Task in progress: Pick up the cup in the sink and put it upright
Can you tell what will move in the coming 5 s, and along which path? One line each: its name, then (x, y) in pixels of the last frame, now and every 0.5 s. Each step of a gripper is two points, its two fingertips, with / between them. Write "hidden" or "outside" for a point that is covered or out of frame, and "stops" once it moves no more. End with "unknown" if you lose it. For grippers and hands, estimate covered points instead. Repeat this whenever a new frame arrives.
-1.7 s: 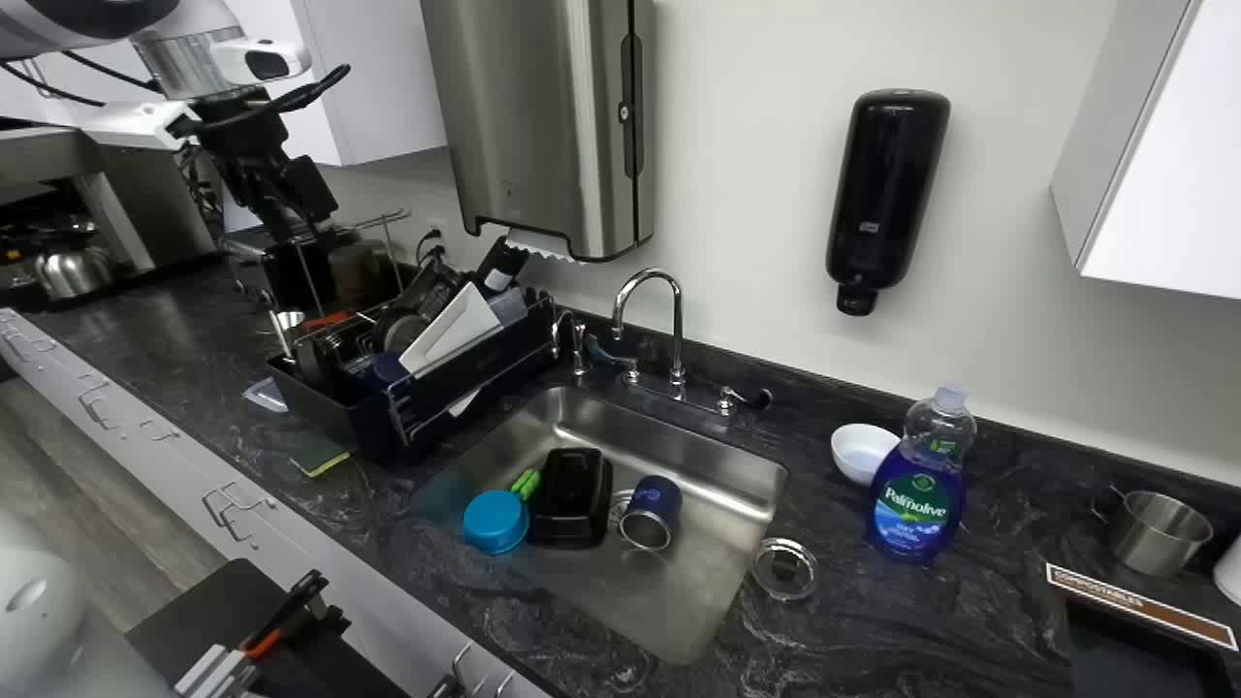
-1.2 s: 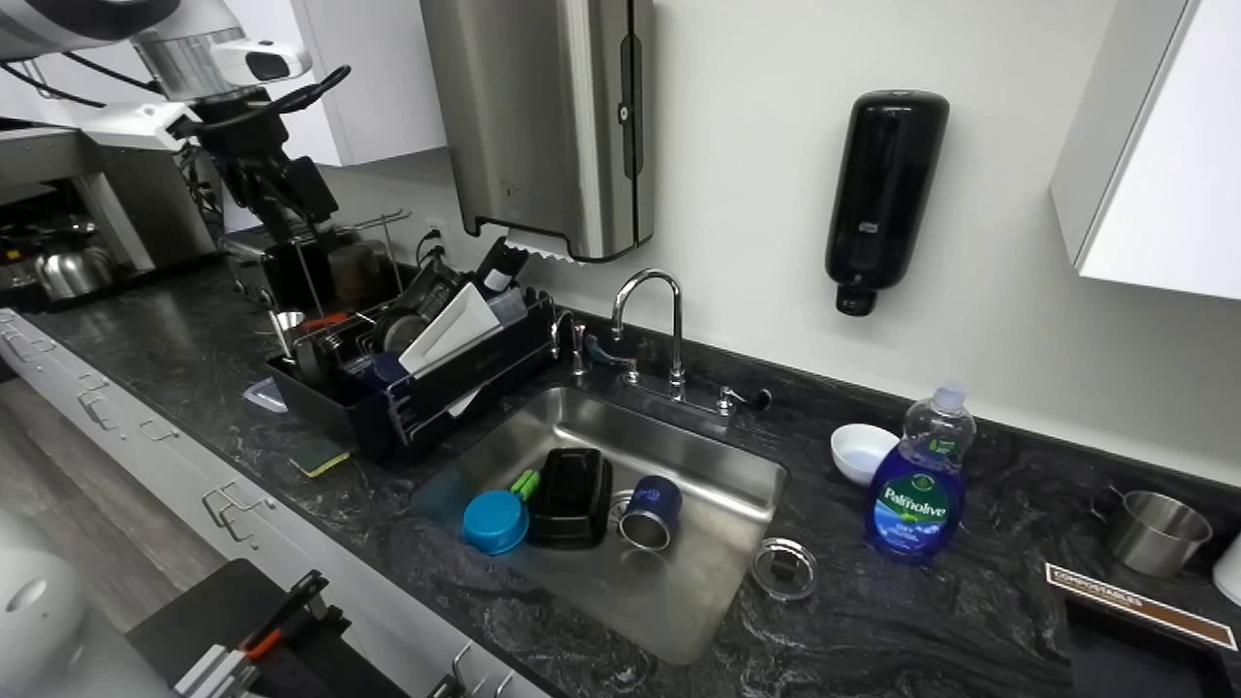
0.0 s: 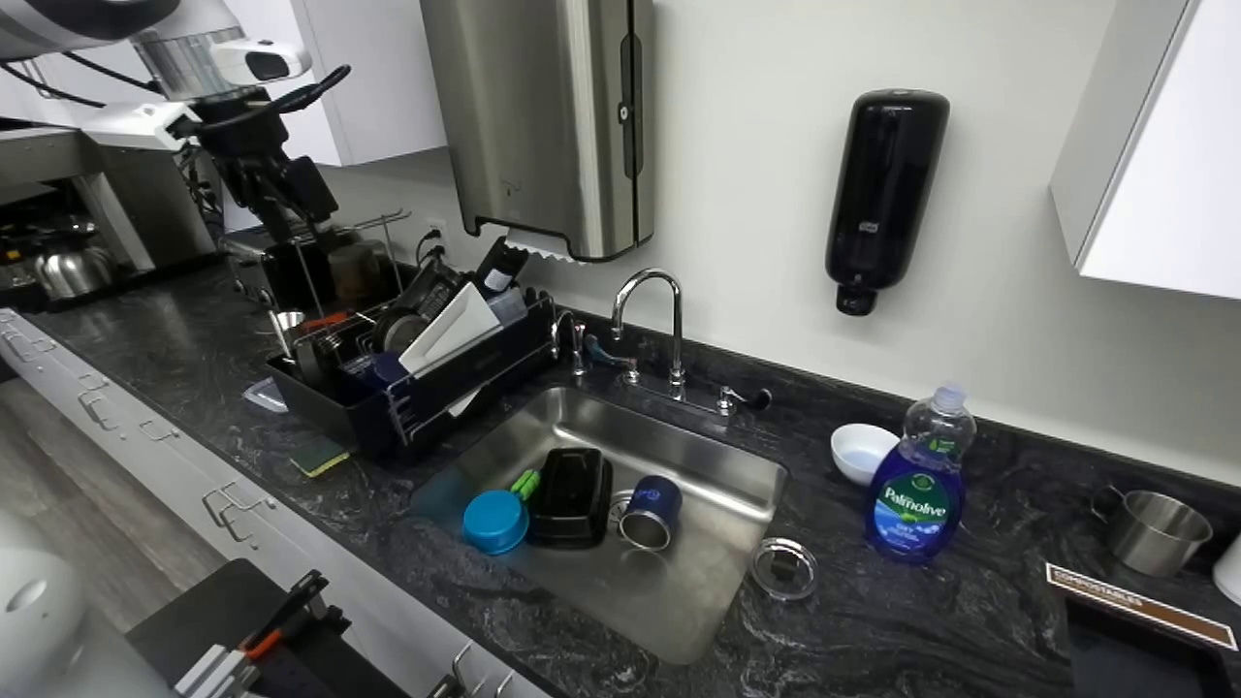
gripper: (335, 246)/(289, 239) (335, 246)/(289, 239) (338, 245)/(291, 238) (396, 279)/(347, 270) (439, 324)/(394, 307) (473, 374)/(436, 344) (497, 409)/(461, 375) (531, 437)/(481, 426) (593, 441)/(537, 457) (600, 434)/(545, 453) (625, 435)/(577, 473)

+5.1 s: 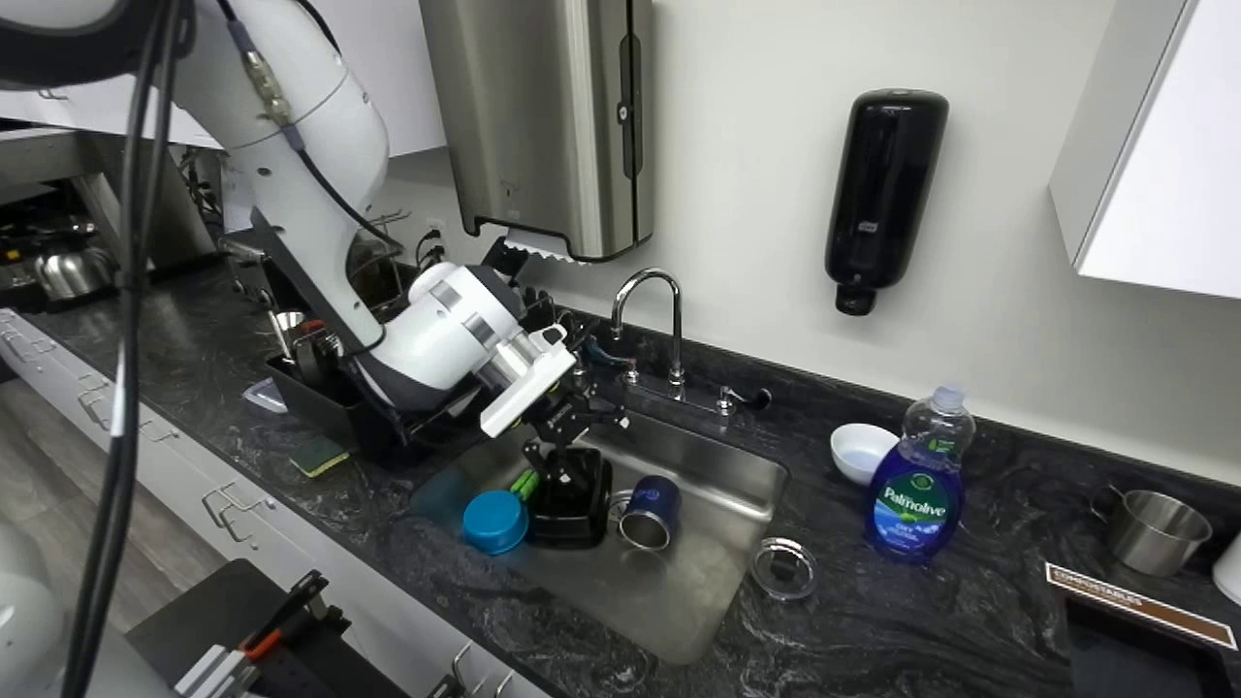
gripper: (631, 440)/(587, 482) (654, 433)/(624, 481) (655, 457)/(624, 502) (644, 469)/(612, 512) (640, 481)/(612, 525) (643, 479)/(618, 524) (652, 491)/(629, 538) (649, 487)/(629, 528) (641, 492)/(632, 510) (641, 486)/(635, 499) (647, 496)/(642, 503)

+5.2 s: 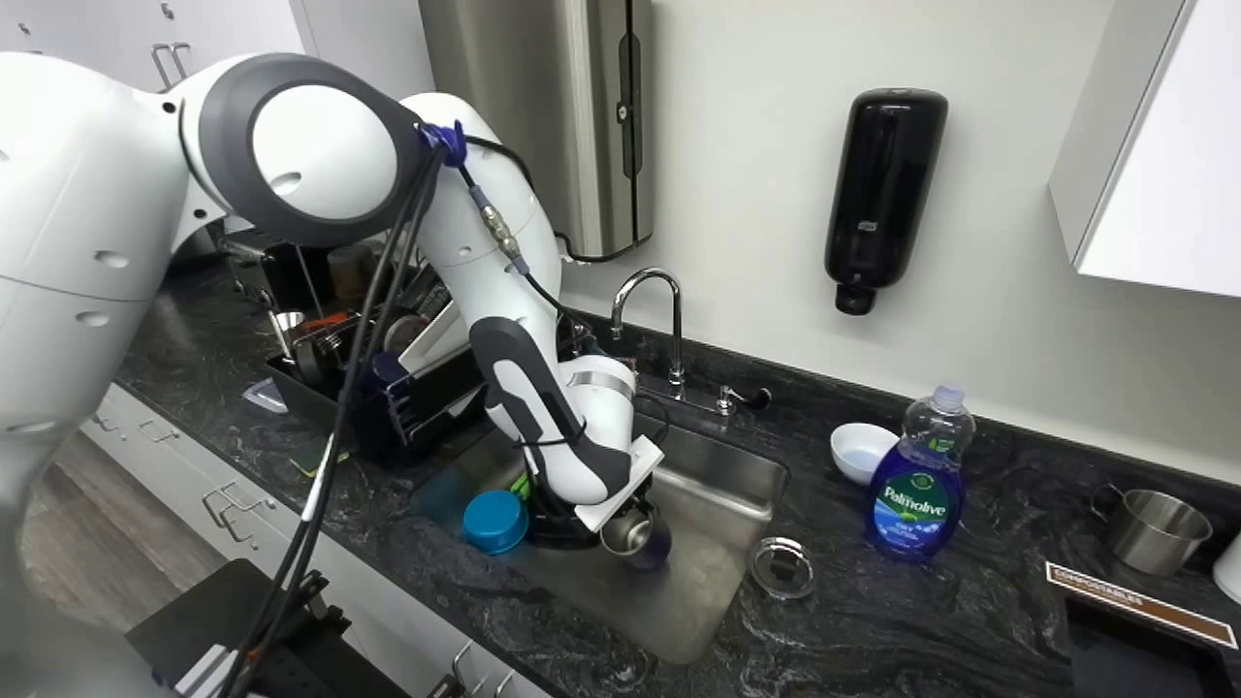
dark blue metal cup: (636, 535) (624, 556) (619, 572) (606, 572) (607, 549) (607, 541) stops
gripper: (644, 507)/(642, 510) (636, 524)/(633, 527) (634, 535)/(632, 538) (628, 537)/(625, 539) (634, 514)/(631, 516) (634, 514)/(631, 515) (638, 519)/(635, 520) (643, 514)/(640, 515) (649, 510)/(635, 516) (670, 490)/(629, 504) (661, 465)/(606, 481)

